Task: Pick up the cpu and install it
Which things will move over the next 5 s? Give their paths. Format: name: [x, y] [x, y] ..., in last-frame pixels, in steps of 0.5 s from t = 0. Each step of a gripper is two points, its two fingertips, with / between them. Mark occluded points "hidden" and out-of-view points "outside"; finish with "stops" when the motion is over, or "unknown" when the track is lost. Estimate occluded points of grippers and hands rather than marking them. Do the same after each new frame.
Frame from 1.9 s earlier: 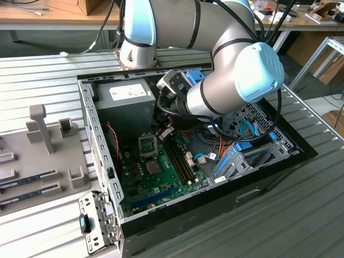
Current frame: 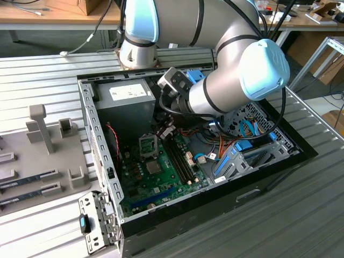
metal CPU socket load plate: [148, 146] [148, 146] [148, 146] [148, 146] [148, 146] [148, 146] [148, 146] [149, 146] [149, 148] [150, 153] [151, 158]
gripper: [156, 129]/[155, 129] [155, 129]/[155, 129] [155, 129]/[155, 129] [155, 129]/[155, 129] [155, 128]/[155, 128] [155, 128]/[155, 128] [156, 129]/[156, 129] [157, 131]/[157, 131] [157, 133]/[157, 133] [158, 136]/[158, 136] [161, 145]/[161, 145]

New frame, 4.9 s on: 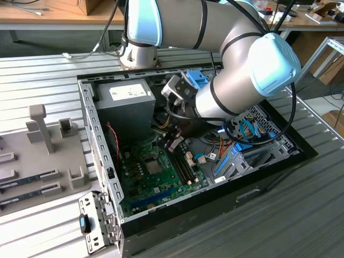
metal CPU socket load plate: [150, 157] [151, 160] [152, 163] [152, 166] stops
gripper: [160, 144]/[160, 144] [161, 145]/[161, 145] [164, 141]/[164, 141] [167, 138]/[166, 138] [164, 134]/[164, 134] [162, 132]/[162, 133] [160, 131]/[160, 131] [159, 133]/[159, 133] [160, 137]/[160, 137] [161, 138]/[161, 138] [161, 140]/[161, 141]

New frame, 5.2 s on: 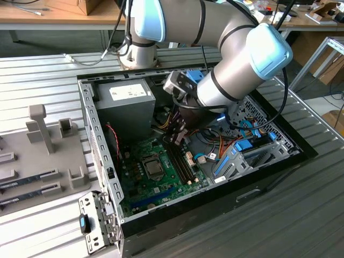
thin CPU socket locking lever: [160, 147] [160, 147] [160, 147] [160, 147] [160, 148] [161, 149] [161, 150] [162, 152] [163, 155] [163, 158] [164, 160]
gripper: [161, 141]/[161, 141] [162, 147]/[162, 147] [162, 147]/[162, 147] [161, 146]/[161, 146] [161, 147]/[161, 147] [162, 148]/[162, 148] [163, 149]/[163, 149] [164, 153]/[164, 154] [165, 158]/[165, 158] [165, 161]/[165, 162] [166, 164]/[166, 164]

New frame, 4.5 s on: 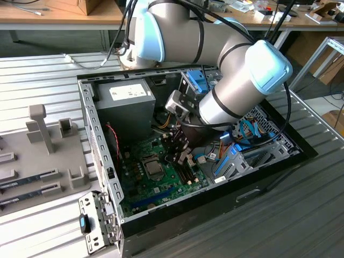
thin CPU socket locking lever: [163, 158] [164, 160] [164, 161] [164, 163] [164, 163] stops
gripper: [165, 161]/[165, 162] [166, 164]/[166, 164] [168, 165]/[168, 165] [167, 165]/[167, 166] [166, 165]/[166, 165] [166, 165]/[166, 165] [166, 166]/[166, 166] [169, 167]/[168, 167] [168, 168]/[168, 168] [168, 167]/[168, 168] [169, 165]/[169, 165]

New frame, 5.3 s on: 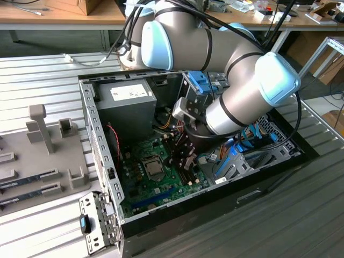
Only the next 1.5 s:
gripper: [169, 164]/[169, 164] [170, 162]/[170, 162] [169, 158]/[169, 159] [168, 155]/[167, 155]

